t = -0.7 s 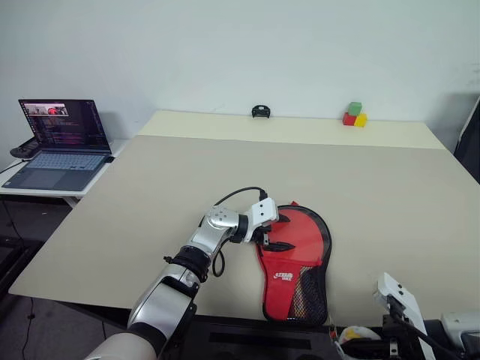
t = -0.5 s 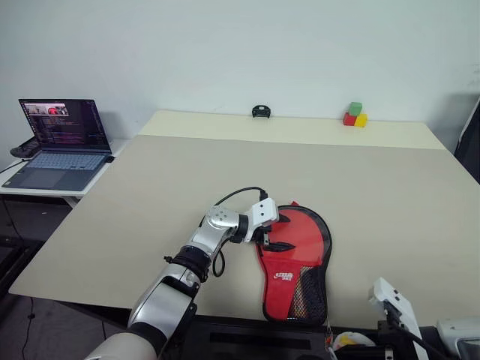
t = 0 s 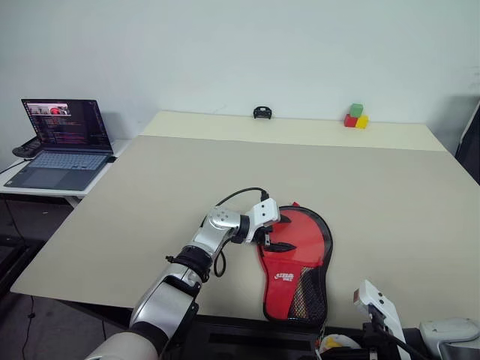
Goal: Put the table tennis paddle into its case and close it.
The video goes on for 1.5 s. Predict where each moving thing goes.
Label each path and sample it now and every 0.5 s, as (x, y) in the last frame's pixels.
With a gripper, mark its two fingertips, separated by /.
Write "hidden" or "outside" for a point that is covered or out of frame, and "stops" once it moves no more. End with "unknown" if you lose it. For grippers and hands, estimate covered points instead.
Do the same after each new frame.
white and yellow zipper pull tag: (339, 349) (341, 353) (338, 351) (317, 340)
left gripper: (292, 221)/(297, 247) (293, 223)/(299, 249) (293, 222)/(298, 249) (271, 209)/(279, 236)
right gripper: (325, 350)/(320, 356) (318, 336)/(313, 358) (327, 238)/(317, 261) (340, 199)/(326, 216)

